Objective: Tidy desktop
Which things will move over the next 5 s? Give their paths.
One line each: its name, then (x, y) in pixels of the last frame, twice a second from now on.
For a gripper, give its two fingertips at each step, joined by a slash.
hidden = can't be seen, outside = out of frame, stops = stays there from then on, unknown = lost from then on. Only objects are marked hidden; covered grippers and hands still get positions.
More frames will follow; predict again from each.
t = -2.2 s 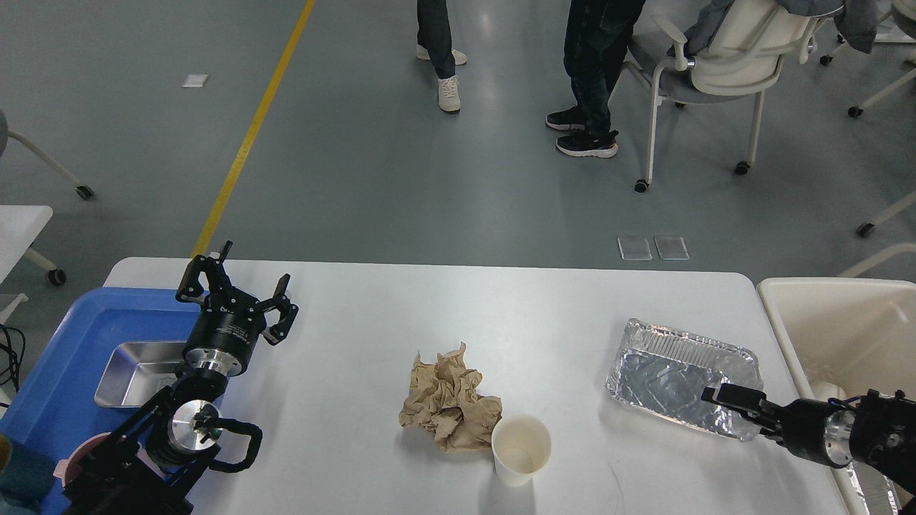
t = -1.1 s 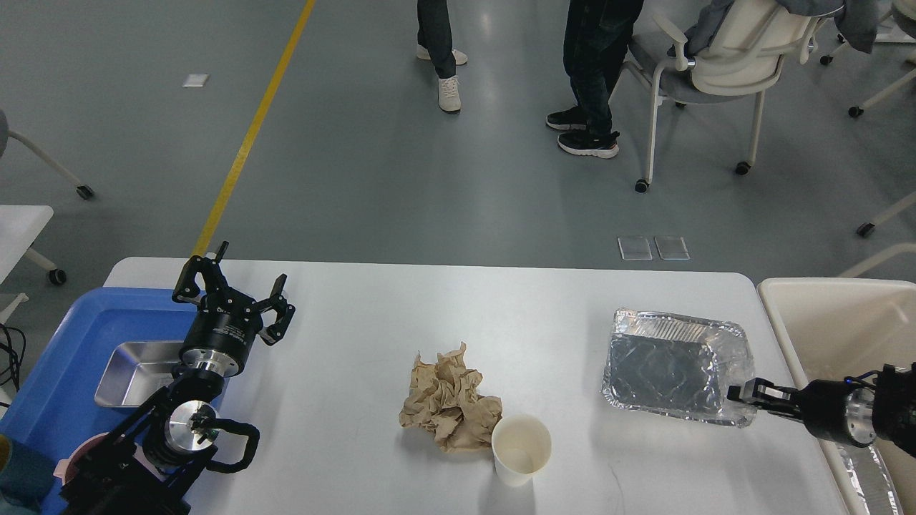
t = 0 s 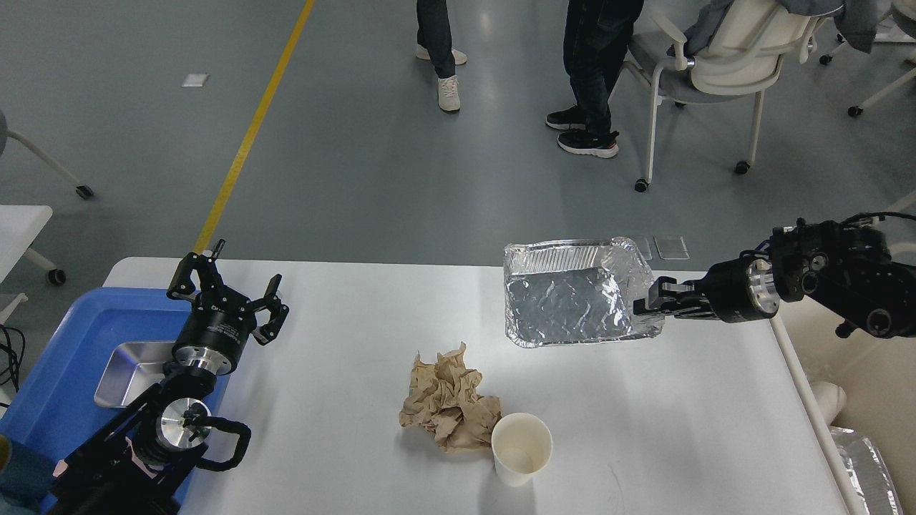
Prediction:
aluminium foil tray: (581, 292) (552, 272) (532, 272) (524, 275) (514, 279) (510, 278) (506, 280) (501, 275) (495, 272) stops
robot's left gripper: (227, 243)/(277, 274) (220, 246)/(269, 279) (222, 240)/(270, 274) (236, 263)/(252, 311) (156, 273)/(150, 321) (55, 265)/(23, 308) (46, 245)/(19, 288) (105, 267)/(75, 301) (218, 307)/(177, 295) (325, 330)/(291, 302) (426, 417)/(408, 364)
robot's right gripper: (630, 308)/(630, 308) (604, 296)/(604, 296) (582, 299)/(582, 299) (574, 302)/(574, 302) (563, 306)/(563, 306) (562, 303)/(562, 303) (557, 305)/(557, 305) (555, 299)/(555, 299) (549, 298)/(549, 298) (541, 296)/(541, 296) (541, 295)/(541, 295)

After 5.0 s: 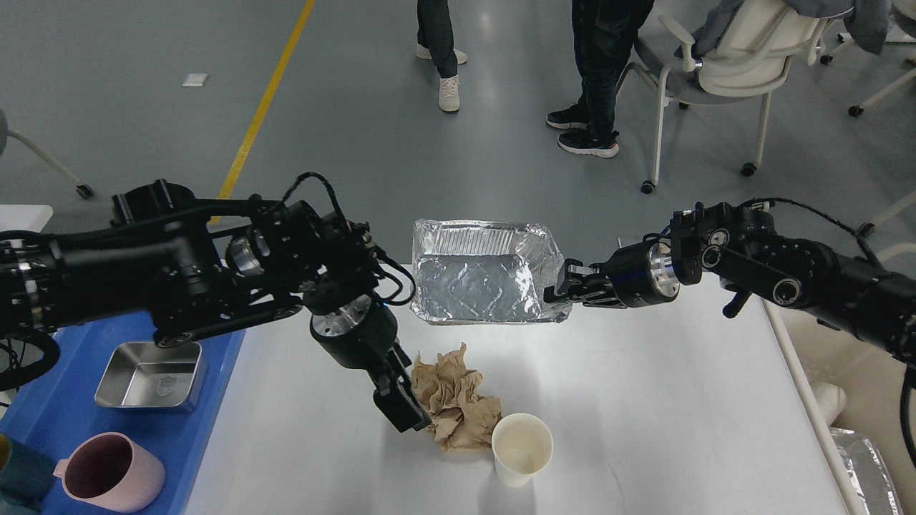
white paper cup: (521, 449) (521, 449) (521, 449) (521, 449) (520, 449) (518, 448) (516, 446) (512, 445) (512, 443) (536, 425) (571, 402)
robot's left gripper: (426, 417)/(407, 363) (491, 474)/(480, 411) (524, 461)/(512, 398) (545, 495)/(534, 429) (533, 497)/(522, 434) (526, 491)/(518, 436) (515, 467)/(515, 458) (514, 460)/(514, 460) (517, 457)/(517, 457) (555, 431)/(555, 430) (584, 418)/(583, 415)

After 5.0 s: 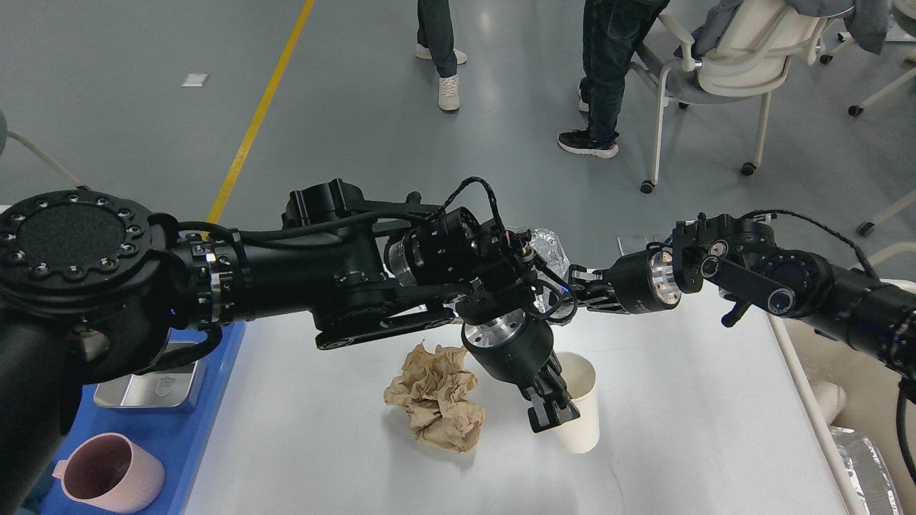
white paper cup: (571, 402) (592, 346) (562, 261) (499, 208) (487, 215) (508, 235) (519, 252) (541, 261) (541, 267) (543, 270) (544, 276)
robot's left gripper: (583, 418)/(583, 415) (623, 374)/(622, 370) (562, 244)/(560, 240) (468, 209)/(467, 206) (476, 223)/(475, 220) (512, 246)/(511, 242) (529, 266)/(518, 234) (549, 254)/(522, 203) (536, 199)/(490, 174) (374, 157)/(333, 176) (233, 203)/(194, 235)

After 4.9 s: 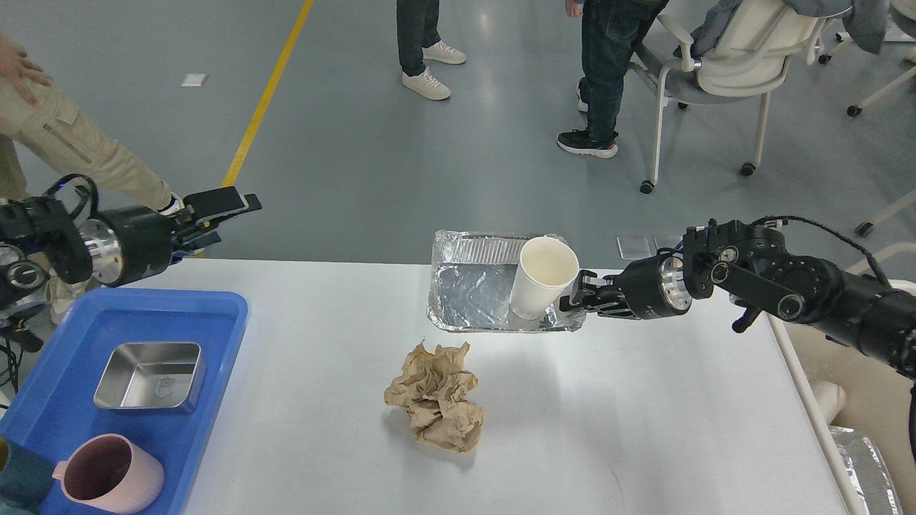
crumpled brown paper: (437, 398) (437, 398) (437, 398) (437, 398) (437, 398) (437, 398) (439, 400) (455, 416) (446, 423) (392, 431) (322, 433)
robot's left gripper: (256, 201)/(218, 231) (130, 274)/(77, 306) (130, 282)/(85, 321) (220, 284)/(179, 314) (334, 345)/(291, 329) (417, 372)/(379, 339) (450, 379)/(411, 348) (463, 397)/(446, 379) (428, 396)/(428, 396) (411, 392)/(411, 392) (304, 416)/(304, 415)

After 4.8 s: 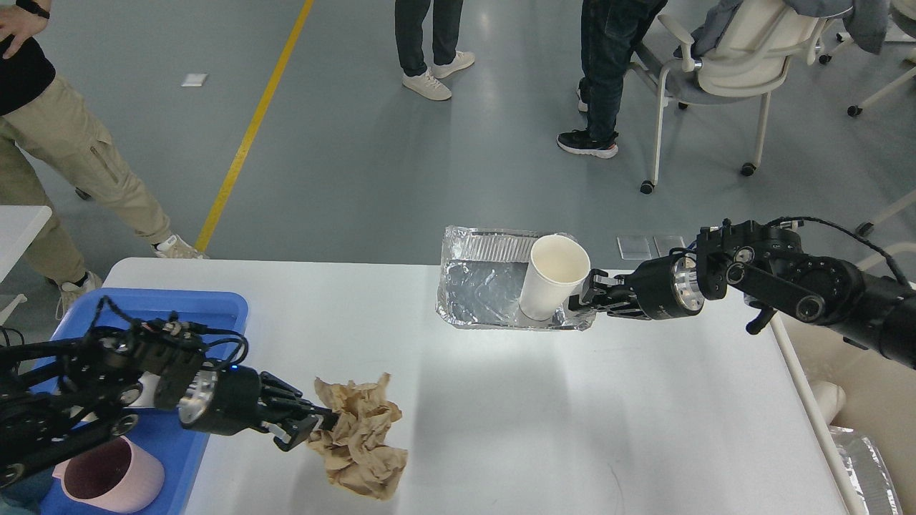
crumpled brown paper: (356, 436) (270, 422) (271, 275) (314, 169) (394, 268) (478, 368) (505, 385) stops
robot's left gripper: (344, 416)/(344, 415) (241, 415)/(241, 415) (218, 278)/(217, 278) (288, 116)/(286, 116) (411, 154)/(407, 152) (454, 162)/(448, 159) (391, 138)/(362, 144) (230, 145)/(224, 189) (127, 249)/(99, 290) (25, 200)/outside (72, 229)/(32, 269)

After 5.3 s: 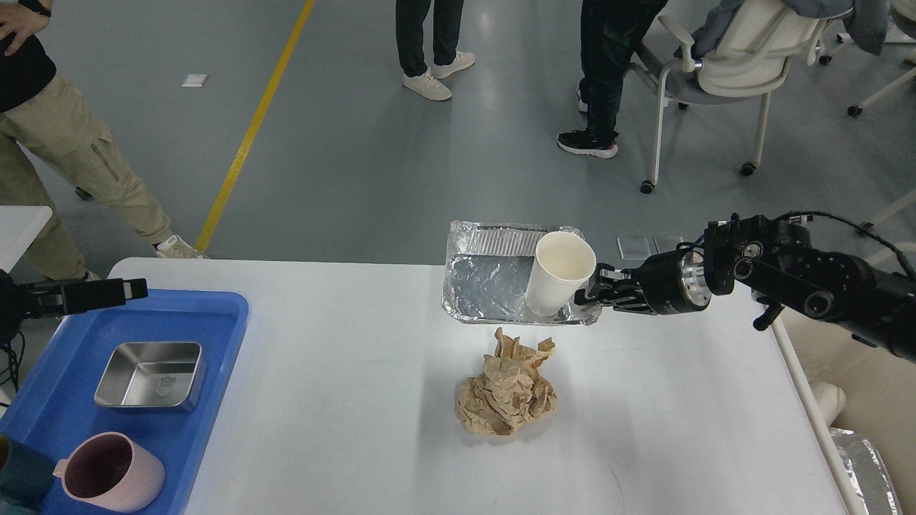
crumpled brown paper: (507, 386) (507, 386) (507, 386) (507, 386) (506, 382) (504, 375) (509, 379) (512, 393) (459, 405) (383, 410) (338, 411)
robot's left gripper: (146, 280)/(91, 285) (295, 327)/(249, 302) (426, 356)/(389, 319) (479, 368)/(441, 332) (501, 380)/(461, 348) (482, 368)/(442, 347) (473, 378)/(473, 378) (469, 389)/(469, 389) (441, 393)/(441, 393) (349, 390)/(349, 390) (250, 400)/(250, 400)

